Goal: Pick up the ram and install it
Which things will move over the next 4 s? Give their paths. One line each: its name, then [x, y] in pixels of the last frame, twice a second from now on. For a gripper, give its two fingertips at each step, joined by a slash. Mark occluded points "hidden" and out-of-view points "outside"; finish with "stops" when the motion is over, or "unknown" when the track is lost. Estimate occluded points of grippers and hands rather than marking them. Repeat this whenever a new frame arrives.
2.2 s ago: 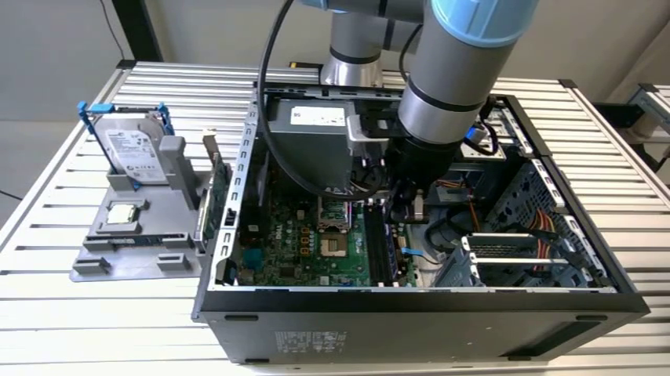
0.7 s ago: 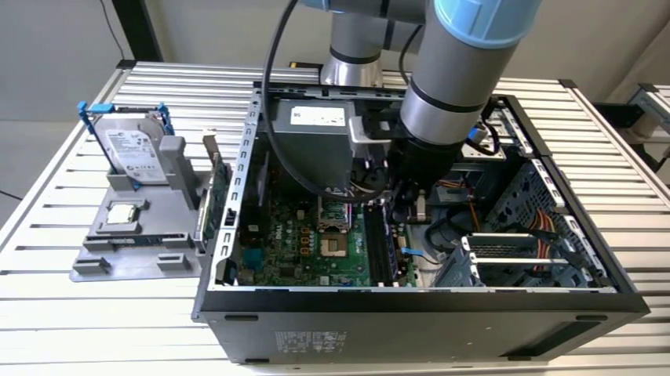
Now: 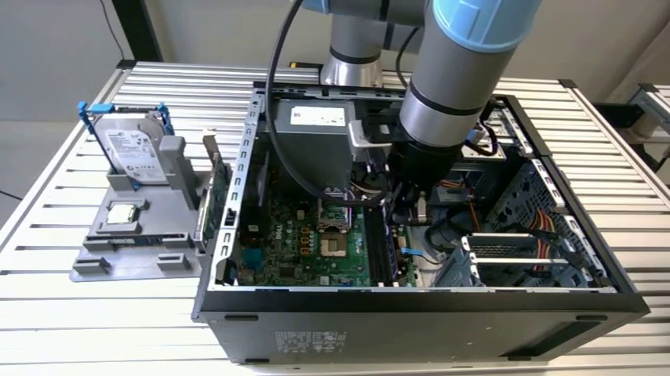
gripper: [392, 222]/[392, 222] [391, 224]/[391, 224] [390, 228]/[390, 228] [390, 231]/[390, 231] [392, 224]/[392, 224] [395, 215]/[395, 215] [399, 206]/[399, 206] stops

